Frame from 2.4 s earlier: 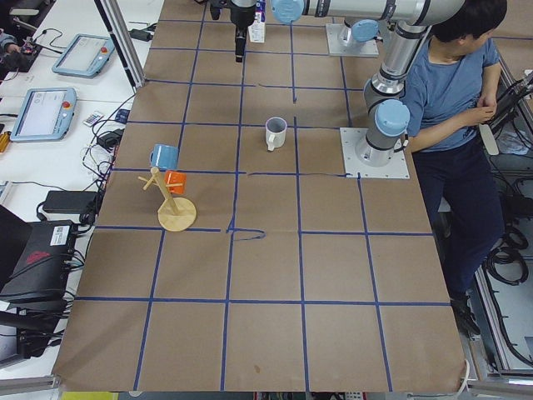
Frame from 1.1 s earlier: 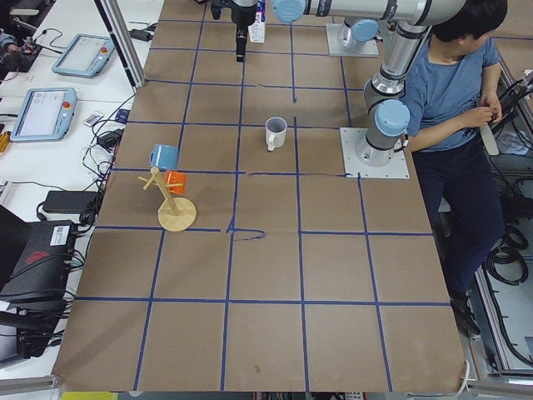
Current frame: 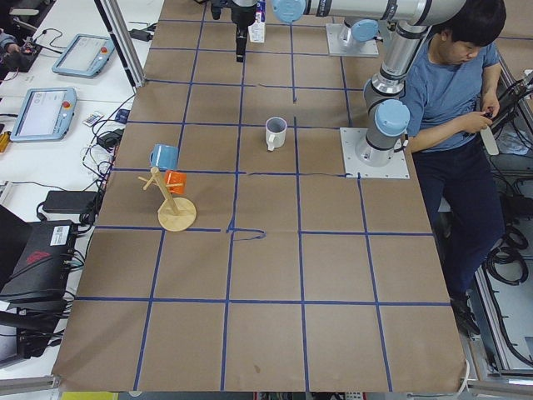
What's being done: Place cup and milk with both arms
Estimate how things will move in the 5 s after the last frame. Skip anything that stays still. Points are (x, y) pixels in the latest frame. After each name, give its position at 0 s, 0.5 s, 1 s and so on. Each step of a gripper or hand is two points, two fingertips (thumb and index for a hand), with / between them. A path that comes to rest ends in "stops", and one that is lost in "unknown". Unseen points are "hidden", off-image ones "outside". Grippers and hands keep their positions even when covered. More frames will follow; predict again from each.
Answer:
white mug: (276, 132) (276, 132) (276, 132) (276, 132) (276, 132) (278, 132) (276, 126) (267, 107) (257, 88) (261, 84) (265, 79)
left gripper: (240, 62)/(241, 57) (247, 69)/(247, 64) (254, 76)/(254, 71) (269, 98)/(268, 93) (278, 114)/(276, 109) (278, 118)/(277, 114) (276, 116)/(275, 112) (266, 97)/(265, 93) (257, 78)/(255, 74) (259, 73)/(258, 69) (262, 69)/(261, 65)
hand on the left: (486, 112)/(491, 123) (490, 106)/(492, 119) (494, 99)/(493, 115) (459, 83)/(455, 77) (450, 83)/(447, 70) (472, 97)/(472, 95) (487, 106)/(491, 114) (486, 106)/(491, 116) (485, 105)/(492, 118) (484, 106)/(494, 119) (484, 107)/(496, 120)
hand on the right: (483, 111)/(490, 118) (485, 109)/(490, 117) (487, 107)/(490, 115) (482, 107)/(480, 116) (479, 106)/(479, 117) (480, 106)/(486, 118) (481, 106)/(491, 120) (481, 106)/(491, 121) (481, 107)/(491, 123) (482, 107)/(494, 123) (482, 108)/(497, 123)

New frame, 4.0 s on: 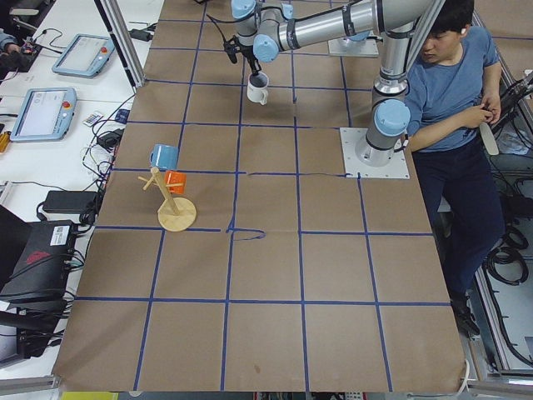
white mug: (257, 88) (261, 84) (265, 79) stops
blue and white milk carton: (257, 22) hidden hidden hidden hidden (248, 30) (250, 40) (253, 50) (254, 55) stops
left gripper: (257, 78)/(255, 74) (259, 73)/(258, 69) (262, 69)/(261, 65) (260, 66)/(258, 61) (249, 61)/(250, 56) (243, 60)/(246, 54) (246, 64)/(248, 58) (249, 68)/(251, 62) stops
right gripper: outside outside outside outside outside (248, 15)/(248, 11) (250, 24)/(250, 21) (253, 34)/(253, 30) outside outside outside
hand on the left: (485, 105)/(492, 118) (484, 106)/(494, 119) (484, 107)/(496, 120) (489, 109)/(491, 117) (489, 109)/(494, 116) (488, 109)/(496, 115) (489, 107)/(494, 113) (489, 106)/(492, 112) (492, 107)/(496, 113) stops
hand on the right: (481, 107)/(491, 123) (482, 107)/(494, 123) (482, 108)/(497, 123) (483, 106)/(502, 113) (486, 105)/(497, 112) (486, 105)/(492, 113) (484, 105)/(490, 114) (482, 106)/(487, 115) (484, 108)/(489, 118) stops

